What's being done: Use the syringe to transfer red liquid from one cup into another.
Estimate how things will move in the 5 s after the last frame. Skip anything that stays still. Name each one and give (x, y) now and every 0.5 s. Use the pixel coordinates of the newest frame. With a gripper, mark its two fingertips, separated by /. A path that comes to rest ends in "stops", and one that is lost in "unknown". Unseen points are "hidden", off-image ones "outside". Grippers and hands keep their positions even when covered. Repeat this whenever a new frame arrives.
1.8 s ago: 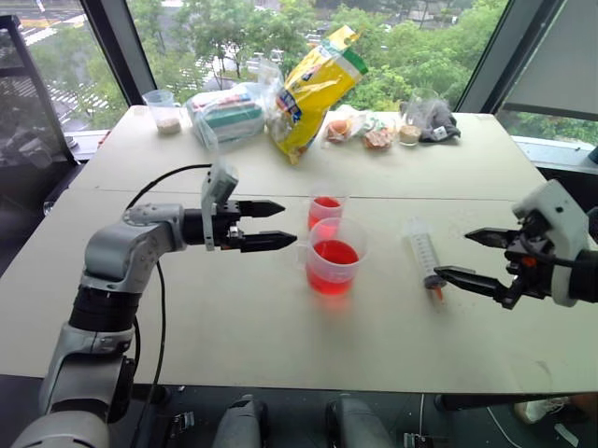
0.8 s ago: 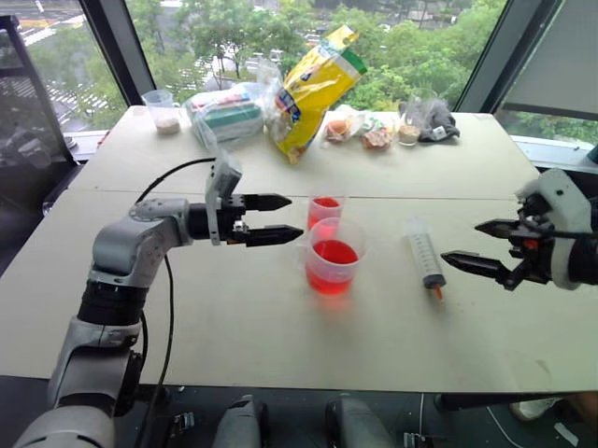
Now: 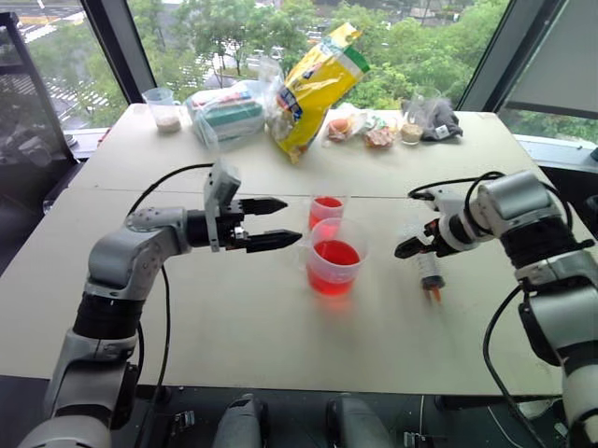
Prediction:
large clear plastic syringe: (426, 258) (423, 258) (398, 244) (359, 222) (338, 216) (334, 221) (333, 223) (335, 223) (340, 222) stops
left gripper: (288, 204)/(303, 235) (284, 195)/(299, 226) (289, 183)/(304, 214) (301, 169)/(313, 201) (317, 151)/(329, 185) (326, 144)/(335, 178) (335, 144)/(342, 179) (343, 149)/(350, 184) (351, 163)/(356, 178) (353, 165)/(359, 172) (352, 161)/(357, 166)
right gripper: (394, 255)/(418, 245) (396, 252)/(412, 241) (375, 239)/(392, 228) (338, 218)/(363, 208) (319, 214)/(347, 203) (315, 219)/(343, 207) (314, 222)/(342, 208) (316, 222)/(344, 209) (321, 220)/(349, 210) (325, 222)/(352, 211) (325, 225)/(352, 214)

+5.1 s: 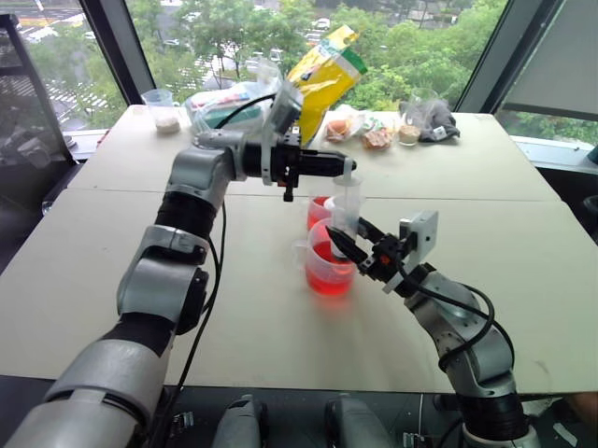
large clear plastic syringe: (344, 219) (338, 216) (339, 212) (345, 187) (362, 106) (337, 142) (335, 144) (334, 156) stops
left gripper: (352, 160)/(357, 165) (350, 151)/(353, 163) (320, 144)/(328, 175) (286, 161)/(297, 189) (274, 161)/(287, 188) (303, 108)/(319, 138) (336, 97)/(351, 130) (345, 109)/(351, 119) (344, 111)/(349, 117) (341, 114)/(347, 120) (335, 116)/(342, 125)
right gripper: (325, 226)/(352, 215) (318, 224)/(346, 212) (319, 218)/(347, 206) (321, 195)/(352, 183) (339, 114)/(369, 101) (320, 148)/(344, 139) (318, 150)/(342, 140) (316, 161)/(340, 149) stops

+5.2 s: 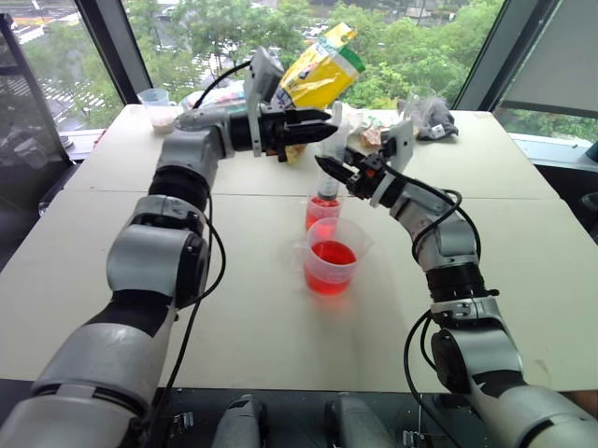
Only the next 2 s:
large clear plastic syringe: (331, 159) (328, 154) (372, 144) (436, 217) (431, 267)
left gripper: (332, 116)/(339, 128) (278, 133)/(294, 158) (283, 173)/(298, 200) (293, 192)/(308, 220) (298, 200)/(313, 228)
right gripper: (315, 156)/(338, 146) (311, 152)/(335, 141) (354, 143)/(374, 136) (416, 210)/(429, 206) (402, 264)/(419, 259)

